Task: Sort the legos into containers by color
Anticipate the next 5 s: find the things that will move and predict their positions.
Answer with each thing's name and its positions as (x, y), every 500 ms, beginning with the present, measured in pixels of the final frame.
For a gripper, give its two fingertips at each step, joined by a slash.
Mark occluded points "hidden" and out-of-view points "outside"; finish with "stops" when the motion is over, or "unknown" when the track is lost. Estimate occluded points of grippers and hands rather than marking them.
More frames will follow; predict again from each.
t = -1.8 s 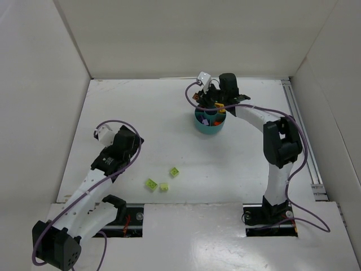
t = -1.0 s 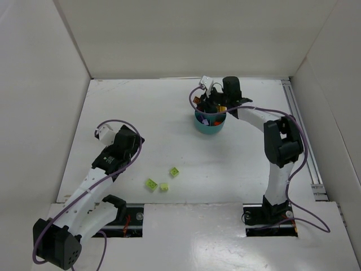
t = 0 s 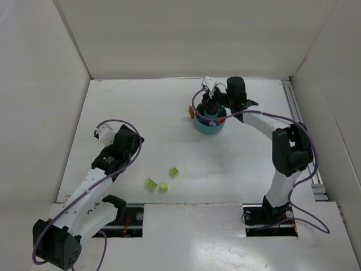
brown flat lego brick: (191, 112) (186, 117) (184, 119) (184, 119) (184, 120) (185, 121) (185, 122) hidden hidden hidden hidden
robot's left gripper: (124, 152)/(138, 137) (148, 131)/(165, 125) (171, 113)/(185, 112) (176, 118)/(189, 114) (178, 117)/(187, 115) (175, 122)/(186, 117) (177, 124)/(185, 120) (183, 123)/(187, 121) (180, 108)/(185, 106) (195, 96)/(201, 95) (196, 99)/(201, 97)
robot's right gripper: (198, 105)/(202, 97) (202, 107)/(207, 99) (223, 110)/(229, 102) (233, 114)/(241, 108) (240, 116)/(248, 110) (241, 118)/(249, 112) (241, 119)/(250, 112) (245, 117)/(254, 111) stops

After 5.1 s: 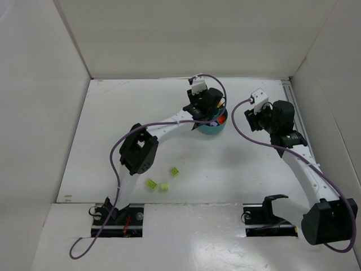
robot's left gripper: (195, 98)/(201, 96) (195, 102)/(200, 100) (196, 104)/(202, 101) (195, 107)/(202, 103) (183, 106)/(202, 97) (150, 138)/(169, 128) (139, 159)/(155, 147) (137, 162)/(154, 150) (139, 163)/(156, 152) (145, 166)/(163, 157) (148, 169)/(167, 162)
robot's right gripper: (247, 117)/(256, 111) (246, 118)/(255, 112) (246, 118)/(255, 112) (246, 118)/(255, 112) (243, 118)/(255, 109) (189, 156)/(194, 141) (173, 181)/(181, 165) (170, 176)/(176, 168) (178, 158)/(182, 152) (208, 113)/(214, 109) (210, 111)/(215, 107)

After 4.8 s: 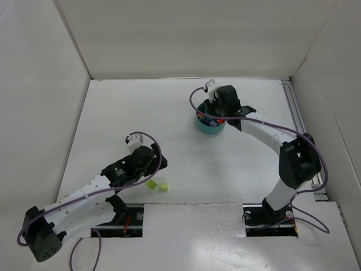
small pale green lego brick: (164, 187) (164, 187) hidden hidden hidden hidden hidden hidden hidden hidden (212, 114)
robot's left gripper: (147, 167)/(166, 160) (149, 170)/(168, 164) (154, 185)/(174, 182) (159, 191)/(175, 189) (163, 186)/(172, 185) (171, 179)/(177, 178) (192, 114)/(198, 114) (211, 104)/(216, 105) (207, 106)/(217, 108) (191, 104)/(212, 106) (132, 139)/(152, 128)
robot's right gripper: (211, 112)/(216, 108) (209, 111)/(218, 104) (214, 116)/(224, 108) (224, 131)/(235, 124) (229, 131)/(241, 124) (236, 131)/(249, 124) (245, 133)/(264, 125) (251, 135)/(271, 127) (251, 136)/(270, 128) (245, 133)/(262, 123) (188, 167)/(198, 150)

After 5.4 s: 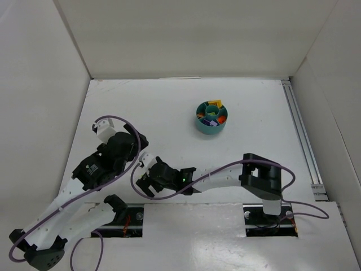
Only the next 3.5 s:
long lime green lego brick: (147, 179) hidden hidden hidden hidden hidden (212, 111) (212, 111)
robot's left gripper: (126, 150)/(144, 136) (123, 151)/(140, 137) (127, 149)/(143, 136) (145, 146)/(164, 137) (144, 138)/(162, 130) (142, 139)/(161, 131) (136, 142)/(154, 132) (135, 147)/(152, 136)
robot's right gripper: (143, 188)/(155, 173) (142, 181)/(147, 177) (165, 157)/(170, 152) (207, 104)/(213, 101) (208, 108)/(213, 105) (211, 104)/(228, 95) (253, 128)/(276, 125) (261, 137)/(285, 136)

